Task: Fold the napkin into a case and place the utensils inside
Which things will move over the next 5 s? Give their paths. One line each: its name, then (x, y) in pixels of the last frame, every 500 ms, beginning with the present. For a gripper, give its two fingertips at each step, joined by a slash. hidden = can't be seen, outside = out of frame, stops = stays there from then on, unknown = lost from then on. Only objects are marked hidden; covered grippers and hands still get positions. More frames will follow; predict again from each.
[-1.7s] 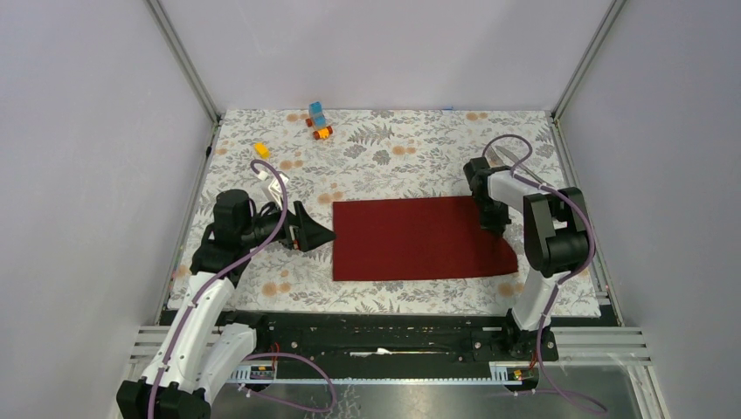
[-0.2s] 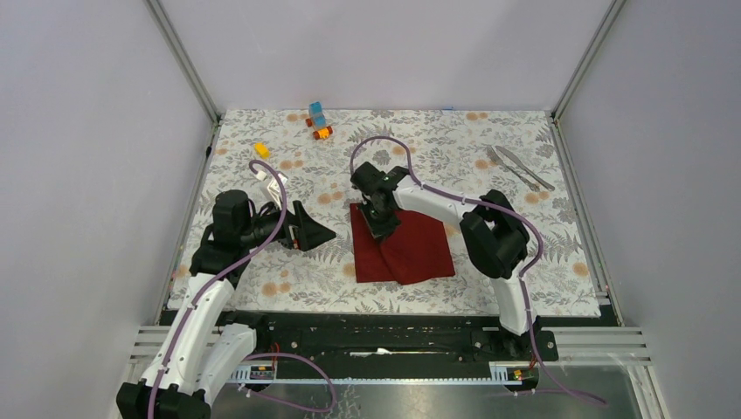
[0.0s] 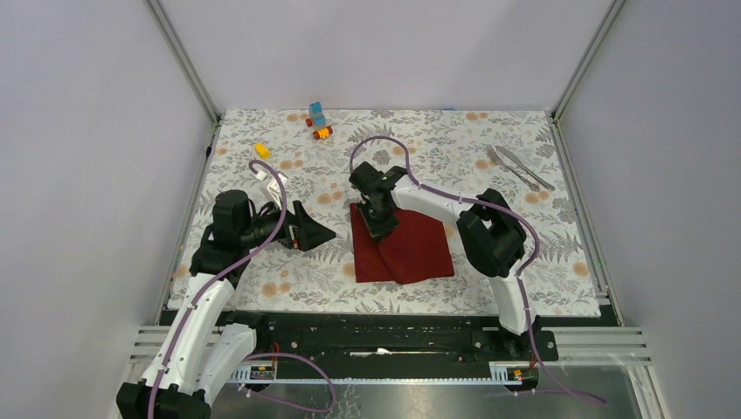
robot's left gripper: (318, 227)/(335, 232) (318, 227)/(335, 232) (317, 227)/(335, 232) (317, 227)/(335, 232) (317, 227)/(335, 232) (317, 227)/(335, 232) (318, 227)/(335, 231) (344, 248)/(363, 246) (366, 234)/(386, 227) (359, 207)/(380, 200) (355, 204)/(378, 198)
robot's right gripper: (377, 242)/(377, 242) (373, 243)/(373, 243) (374, 242)/(374, 242) (373, 238)/(373, 238) (371, 243)/(371, 243) (366, 241)/(368, 240) (366, 241)/(389, 238) (409, 263)/(415, 264) (431, 265)/(436, 266) (436, 259)/(442, 261) (436, 254)/(445, 258)

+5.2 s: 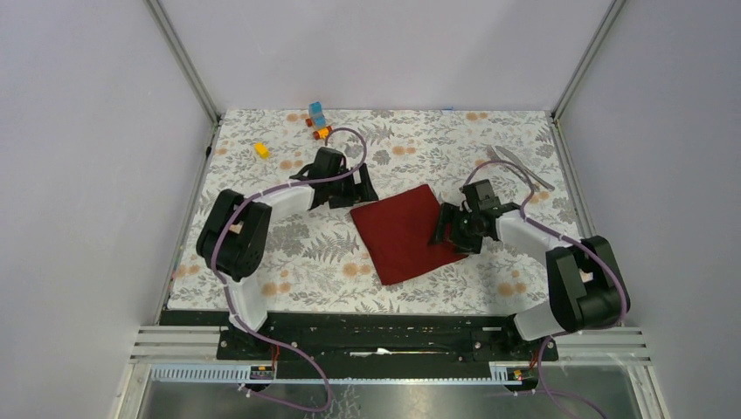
robot's left gripper: (353, 203)/(377, 197) (366, 209)/(383, 201) (355, 211)/(371, 201) (355, 208)/(373, 199) (374, 204)/(390, 195) (373, 204)/(389, 196) (373, 204)/(389, 196) (368, 202)/(386, 192) (352, 206)/(370, 203) (380, 243)/(393, 242) (377, 262)/(387, 261)
robot's right gripper: (430, 243)/(453, 251) (394, 188)/(408, 201) (394, 179)/(403, 193) (428, 163)/(439, 179) (420, 210)/(430, 226) (442, 229)/(456, 245) (435, 236)/(450, 252) (437, 225)/(459, 235) (432, 233)/(439, 235) (433, 229)/(433, 229) (434, 227)/(435, 227)

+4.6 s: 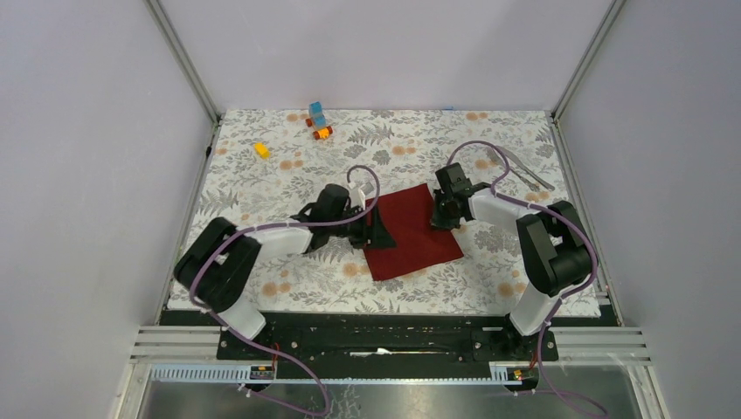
dark red napkin: (404, 231) (403, 222) (401, 212) (400, 203) stops
robot's left gripper: (386, 246)/(397, 244) (375, 263)/(385, 262) (372, 237)/(388, 238) (346, 239)/(366, 238) (359, 253)/(374, 250) (362, 244)/(374, 241) (365, 240)/(373, 237) (366, 241)/(368, 240) stops
robot's right gripper: (432, 227)/(433, 228) (434, 226)/(435, 227) (437, 210)/(439, 210) (375, 180)/(380, 178) (432, 194)/(448, 196) (444, 208)/(455, 215) (445, 209)/(451, 212) stops

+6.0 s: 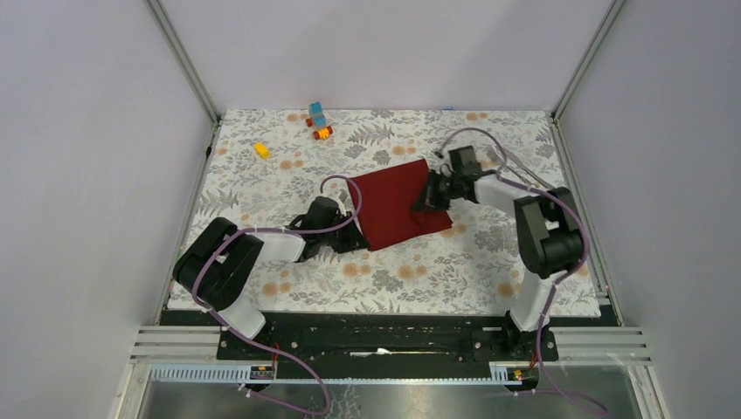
robot's left gripper: (367, 245)/(369, 245) (367, 246)/(368, 246) (366, 247)/(368, 247) (367, 247)/(368, 247) (366, 247)/(368, 247) (350, 259)/(359, 255) (367, 173)/(369, 171) (362, 195)/(363, 194) (361, 195)/(363, 194) (365, 175)/(368, 172) (359, 185)/(359, 185)
robot's right gripper: (412, 209)/(412, 209) (360, 183)/(360, 183) (355, 180)/(355, 180) (351, 181)/(351, 181) (347, 182)/(349, 183) (360, 159)/(372, 165) (387, 153)/(398, 162) (391, 158)/(400, 168) (403, 146)/(411, 158) (398, 148)/(413, 159) (362, 199)/(369, 204)

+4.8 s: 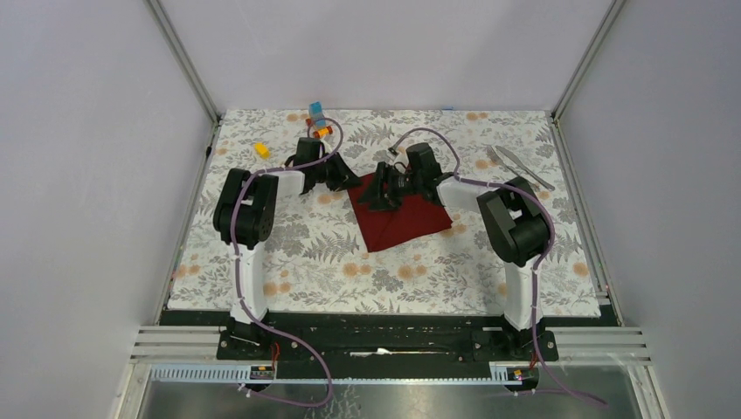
robot's left gripper: (361, 182)/(362, 181) (354, 188)/(354, 188) (353, 188)/(353, 188) (351, 188)/(351, 188) (349, 190)/(350, 189) (335, 185)/(345, 173) (295, 182)/(308, 169) (290, 184)/(303, 172) (289, 183)/(302, 171) (290, 184)/(303, 172) (317, 211)/(327, 194)
robot's right gripper: (358, 201)/(368, 207) (361, 209)/(365, 213) (358, 222)/(361, 227) (361, 236)/(365, 241) (373, 263)/(381, 267) (370, 243)/(390, 235) (366, 248)/(371, 244) (365, 248)/(371, 244) (364, 252)/(371, 246) (368, 248)/(371, 246) (373, 246)/(373, 246)

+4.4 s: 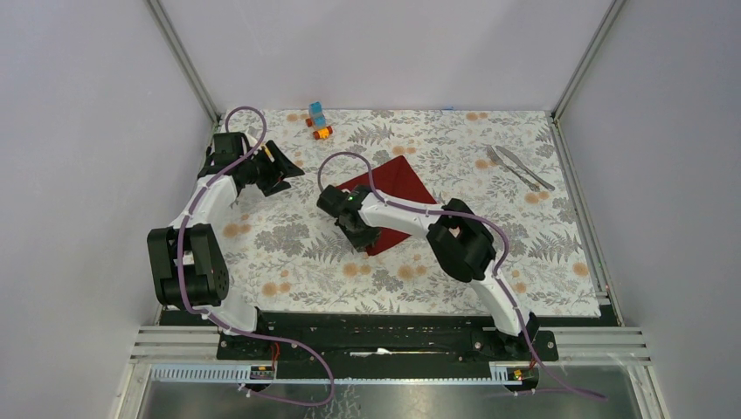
dark red napkin: (386, 205) (388, 205) (390, 204) (389, 202) (387, 202) (377, 205) (367, 208) (332, 217) (273, 230) (330, 233) (338, 234)
robot's left gripper: (290, 184)/(303, 172) (312, 208)/(323, 191) (340, 220)/(347, 204) (341, 208)/(346, 195) (342, 201)/(346, 191) (343, 198)/(347, 191) (344, 195)/(344, 195) (283, 185)/(283, 185) (305, 182)/(305, 182) (368, 192)/(373, 191) (375, 180)/(396, 178)
robot's right gripper: (366, 249)/(371, 246) (371, 245)/(371, 245) (377, 240)/(377, 240) (376, 237)/(376, 237) (374, 235)/(374, 235) (374, 235)/(374, 235) (374, 237)/(374, 237) (311, 253)/(311, 253) (316, 248)/(316, 248) (379, 255)/(379, 255) (399, 258)/(410, 260)

